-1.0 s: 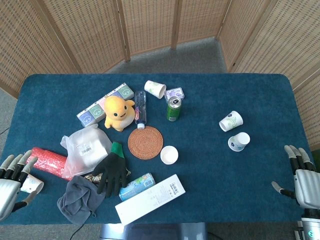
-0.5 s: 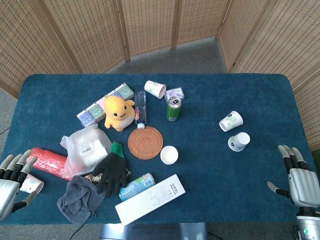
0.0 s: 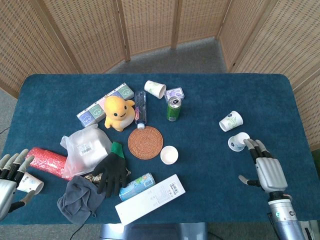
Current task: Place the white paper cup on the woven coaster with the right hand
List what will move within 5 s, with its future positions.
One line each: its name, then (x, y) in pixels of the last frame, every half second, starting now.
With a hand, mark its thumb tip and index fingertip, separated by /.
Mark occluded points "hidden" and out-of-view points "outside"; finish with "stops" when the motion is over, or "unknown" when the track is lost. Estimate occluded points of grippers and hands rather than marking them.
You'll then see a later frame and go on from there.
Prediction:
white paper cup: (169, 155) (169, 155) (169, 155) (169, 155) (169, 155) (170, 157) (168, 153) (162, 148) (149, 148) (142, 146) (137, 146)
left robot hand: (33, 191)/(33, 157) (33, 191)/(32, 157) (31, 190)/(30, 156) (31, 190)/(29, 155) (30, 189)/(28, 154) (30, 189)/(29, 154) (31, 190)/(30, 155) (31, 188)/(29, 154) (29, 189)/(26, 154) stops
right robot hand: (240, 177)/(246, 140) (206, 181)/(202, 145) (191, 177)/(185, 143) (177, 173)/(170, 141) (173, 170)/(167, 137) (174, 167)/(170, 144) (172, 162)/(170, 142) (166, 155)/(163, 136) (153, 155)/(150, 135) (145, 154)/(143, 134) (140, 153)/(138, 133)

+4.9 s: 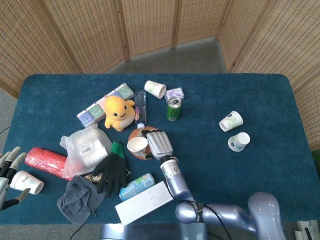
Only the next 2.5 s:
white paper cup: (138, 146) (130, 144) stops
right robot hand: (141, 153)/(139, 134) (134, 151)/(132, 131) (133, 152)/(132, 124) (142, 151)/(139, 118) (181, 144)/(182, 106) (229, 150)/(237, 113)

